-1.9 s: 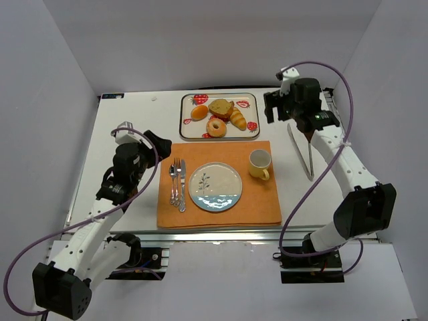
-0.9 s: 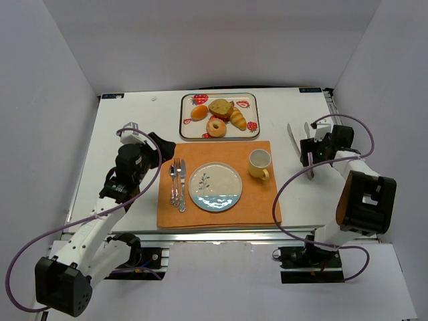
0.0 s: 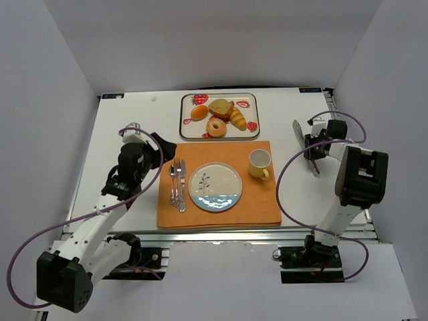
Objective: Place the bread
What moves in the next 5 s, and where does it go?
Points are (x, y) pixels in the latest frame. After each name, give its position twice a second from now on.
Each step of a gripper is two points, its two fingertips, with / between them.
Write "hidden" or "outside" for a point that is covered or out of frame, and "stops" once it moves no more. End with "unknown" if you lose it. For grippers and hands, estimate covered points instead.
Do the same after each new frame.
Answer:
metal tongs: (306, 148) (290, 122) (261, 114) (240, 115) (241, 116) (241, 117) (241, 114) (243, 108) (243, 163) (247, 178) (246, 182)
bread slice: (221, 108) (221, 108) (221, 108) (221, 108) (221, 108) (220, 108) (218, 104) (214, 95) (207, 154) (209, 174) (211, 180)
robot's right gripper: (305, 156)/(310, 155) (298, 135)/(303, 132) (255, 120)/(259, 114) (248, 120)/(250, 113) (250, 120)/(252, 112) (251, 121)/(252, 114) (249, 116)/(249, 114) (253, 111)/(254, 108) (258, 162)/(259, 158) (258, 183)/(258, 179) (259, 187)/(258, 179)

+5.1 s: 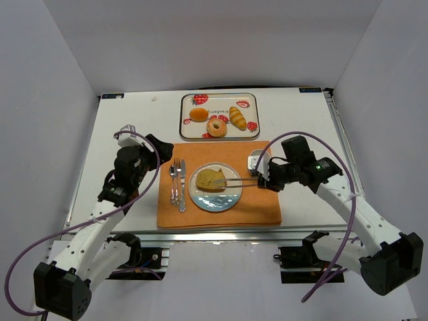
metal tongs: (245, 183) (233, 128) (235, 128) (236, 130) (236, 129) (237, 131) (235, 132) (234, 124) (243, 165) (245, 178) (245, 176)
bagel: (216, 128) (216, 128) (216, 128) (216, 128) (216, 128) (215, 127) (212, 125) (206, 113) (208, 158) (210, 173) (210, 174)
robot's right gripper: (258, 186)/(258, 178) (238, 132)/(241, 126) (240, 134)/(243, 126) (241, 135)/(245, 127) (241, 134)/(245, 126) (240, 137)/(244, 129) (242, 136)/(243, 133) (240, 127)/(241, 124) (252, 173)/(252, 170) (253, 181)/(253, 178) (253, 181)/(254, 174)

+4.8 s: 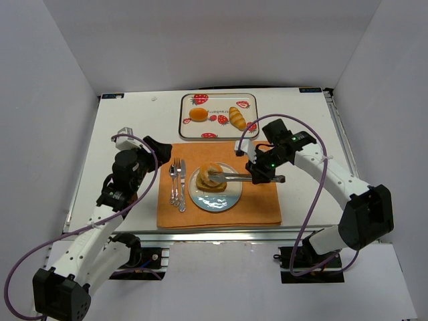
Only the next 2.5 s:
metal tongs: (245, 177) (245, 172) (243, 161) (248, 148) (277, 147) (299, 150)
robot's left gripper: (155, 152)/(170, 145) (155, 153)/(170, 145) (155, 153)/(170, 145) (154, 152)/(170, 145) (164, 149)/(164, 149) (159, 153)/(171, 147)
robot's right gripper: (253, 182)/(254, 177) (252, 177)/(253, 171) (248, 158)/(250, 151) (250, 158)/(251, 155) (298, 146)/(301, 146) (291, 163)/(306, 162)

